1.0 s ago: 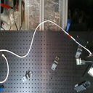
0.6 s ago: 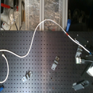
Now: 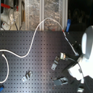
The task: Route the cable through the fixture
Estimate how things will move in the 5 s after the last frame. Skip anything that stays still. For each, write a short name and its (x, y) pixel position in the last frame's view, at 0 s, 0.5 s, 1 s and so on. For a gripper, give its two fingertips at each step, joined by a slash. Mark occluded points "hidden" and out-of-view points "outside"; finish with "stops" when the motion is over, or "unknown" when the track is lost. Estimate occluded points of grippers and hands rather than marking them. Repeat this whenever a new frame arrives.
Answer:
robot's right gripper: (75, 58)/(76, 57) (72, 58)/(72, 58) (78, 55)/(78, 55) (77, 55)/(77, 54) (72, 58)/(73, 57) (72, 64)/(73, 64) (69, 62)/(69, 62) (73, 61)/(74, 60) (79, 58)/(80, 57) (79, 56)/(79, 55) (78, 56)/(79, 55)

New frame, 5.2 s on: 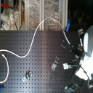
robot's right gripper: (77, 56)/(77, 55) (74, 57)/(74, 56) (74, 57)/(74, 56) (75, 56)/(75, 55) (75, 56)/(76, 56) (74, 57)/(75, 56) (74, 57)/(74, 56) (74, 57)/(74, 56) (74, 56)/(74, 56) (73, 56)/(74, 55) (73, 55)/(73, 54)

